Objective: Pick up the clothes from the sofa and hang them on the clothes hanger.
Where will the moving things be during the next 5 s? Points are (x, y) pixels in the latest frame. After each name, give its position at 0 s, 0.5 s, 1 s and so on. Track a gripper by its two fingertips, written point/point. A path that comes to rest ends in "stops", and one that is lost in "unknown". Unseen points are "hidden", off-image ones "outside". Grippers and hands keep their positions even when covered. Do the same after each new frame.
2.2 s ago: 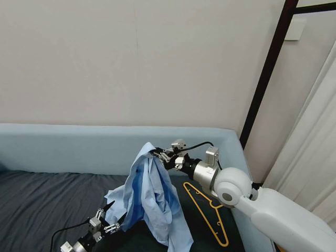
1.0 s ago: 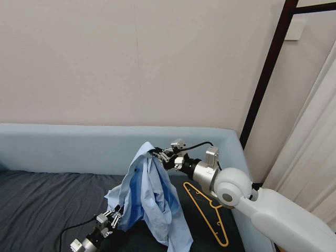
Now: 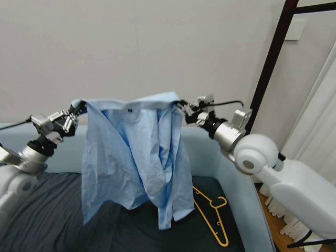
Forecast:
light blue shirt: (136, 153) (122, 164) (137, 197) (140, 205) (139, 205) (138, 204) (138, 204) (137, 204) (137, 203) (135, 201) (135, 199)
yellow clothes hanger: (208, 213) (208, 213) (208, 213) (208, 213) (208, 213) (208, 213) (208, 202) (208, 188) (208, 175) (193, 183) (176, 193)
robot's left gripper: (85, 105)/(85, 105) (93, 100)/(93, 100) (117, 172)/(117, 172) (107, 170)/(108, 170) (112, 166)/(112, 166) (112, 163)/(112, 163) (111, 162)/(111, 162) (111, 161)/(111, 162) (111, 160)/(111, 160) (111, 152)/(111, 152) (114, 152)/(114, 152)
robot's right gripper: (173, 103)/(173, 103) (187, 115)/(186, 115) (181, 188)/(181, 188) (196, 203)/(189, 205) (223, 206)/(208, 210) (221, 211)/(205, 212) (225, 215)/(215, 216) (220, 220)/(219, 220) (218, 186)/(218, 186) (209, 188)/(208, 188) (195, 192)/(194, 193)

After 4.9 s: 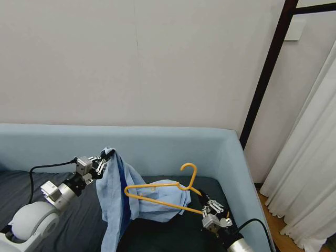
light blue shirt: (134, 198) (138, 200) (139, 201) (140, 202) (140, 203) (137, 204) (130, 199) (130, 197) (137, 201) (134, 205) (129, 199)
yellow clothes hanger: (178, 193) (167, 191) (173, 186) (178, 181) (175, 176) (163, 173) (156, 166) (155, 164) (159, 174) (153, 181) (145, 168)
robot's left gripper: (113, 150)/(113, 150) (119, 156)/(119, 156) (123, 158)/(123, 158) (119, 156)/(119, 156) (128, 162)/(128, 162) (131, 164)/(131, 164) (139, 172)/(139, 173) (139, 175)/(139, 175) (133, 164)/(133, 164) (137, 171)/(137, 171) (140, 176)/(140, 177)
robot's right gripper: (199, 192)/(198, 193) (188, 188)/(187, 189) (190, 169)/(190, 170) (199, 176)/(199, 177) (195, 174)/(195, 174) (183, 175)/(182, 176) (171, 172)/(171, 173) (177, 157)/(176, 158) (180, 171)/(180, 171) (166, 178)/(166, 179) (169, 162)/(168, 163)

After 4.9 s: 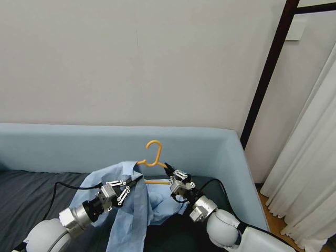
light blue shirt: (129, 200) (130, 194) (130, 188) (122, 193) (113, 201) (113, 204) (113, 207) (112, 206) (109, 204) (110, 202) (110, 200)
yellow clothes hanger: (145, 170) (148, 161) (150, 153) (142, 157) (133, 164) (129, 168) (124, 172) (117, 168) (110, 162) (110, 158) (109, 154)
robot's left gripper: (140, 176)/(140, 176) (136, 176)/(136, 177) (116, 166)/(122, 181) (93, 146)/(98, 170) (99, 167)/(101, 187) (98, 178)/(98, 185) (95, 181)/(95, 183) (85, 176)/(85, 178) (80, 175)/(81, 176) (82, 171)/(82, 172) (81, 168)/(82, 169)
robot's right gripper: (167, 165)/(166, 165) (171, 158)/(170, 159) (175, 150)/(174, 151) (167, 154)/(167, 154) (153, 158)/(152, 159) (148, 160)/(147, 161) (144, 163)/(143, 164) (136, 176)/(127, 190) (162, 194)/(147, 207) (156, 200)/(149, 217) (152, 200)/(150, 208)

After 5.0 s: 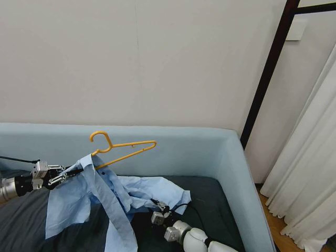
light blue shirt: (110, 200) (110, 200) (109, 199) (109, 198) (109, 199) (110, 198) (118, 188) (126, 184) (130, 186) (130, 184) (132, 178)
yellow clothes hanger: (109, 154) (110, 154) (109, 153) (109, 152) (108, 152) (109, 151) (116, 142) (123, 146) (126, 159) (124, 169) (128, 145)
robot's left gripper: (81, 168)/(82, 169) (82, 168)/(82, 169) (81, 166)/(81, 168) (80, 165)/(81, 166) (80, 166)/(80, 167) (82, 166)/(83, 167) (88, 154)/(88, 155) (103, 169)/(103, 171) (99, 172)/(100, 174) (98, 177)/(98, 178) (105, 159)/(105, 161)
robot's right gripper: (152, 200)/(150, 208) (153, 202)/(153, 202) (149, 207)/(146, 215) (150, 199)/(146, 211) (149, 201)/(148, 203) (152, 197)/(152, 197) (168, 158)/(168, 158) (182, 136)/(182, 136) (183, 127)/(183, 127) (180, 118)/(180, 118) (167, 148)/(167, 149)

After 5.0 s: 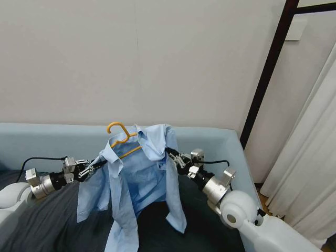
light blue shirt: (132, 178) (131, 176) (128, 174) (127, 172) (129, 175) (130, 178) (130, 179) (131, 174) (139, 159) (158, 142) (167, 154)
yellow clothes hanger: (128, 145) (124, 140) (120, 134) (123, 130) (129, 132) (131, 137) (133, 140) (137, 131) (145, 111) (151, 93) (159, 103)
robot's left gripper: (105, 159)/(105, 161) (100, 153)/(101, 154) (96, 148)/(97, 150) (96, 139)/(96, 140) (102, 136)/(102, 137) (106, 141)/(106, 142) (107, 142)/(107, 144) (107, 140)/(107, 142) (81, 93)/(90, 106) (90, 98)/(104, 110) (132, 137)/(146, 149)
robot's right gripper: (167, 148)/(167, 149) (186, 168)/(179, 171) (190, 144)/(173, 153) (190, 116)/(172, 125) (184, 119)/(171, 131) (172, 137)/(165, 150) (163, 145)/(161, 150) (164, 147)/(164, 148) (180, 108)/(179, 108) (183, 111)/(183, 112) (188, 120)/(188, 120)

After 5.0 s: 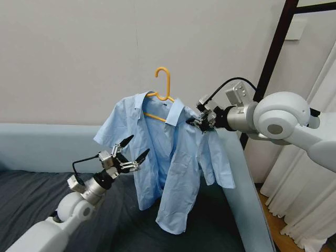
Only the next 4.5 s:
light blue shirt: (167, 154) (167, 152) (167, 150) (166, 146) (164, 140) (164, 138) (163, 143) (162, 145) (161, 145) (159, 142)
yellow clothes hanger: (159, 103) (158, 102) (158, 101) (158, 96) (157, 89) (158, 85) (156, 92) (155, 95) (155, 94) (154, 91)
robot's left gripper: (132, 137)/(146, 149) (155, 135)/(170, 144) (161, 134)/(167, 138) (153, 122)/(153, 122) (148, 125)/(148, 125) (132, 131)/(142, 135) (121, 120)/(140, 124) (128, 113)/(138, 116) (136, 114)/(136, 114) (143, 123)/(143, 123)
robot's right gripper: (188, 120)/(188, 120) (187, 118)/(187, 118) (186, 118)/(185, 119) (187, 114)/(186, 115) (186, 107)/(185, 107) (186, 104)/(186, 104) (183, 112)/(183, 113) (184, 114)/(183, 115) (182, 114)/(181, 114) (181, 110)/(181, 110)

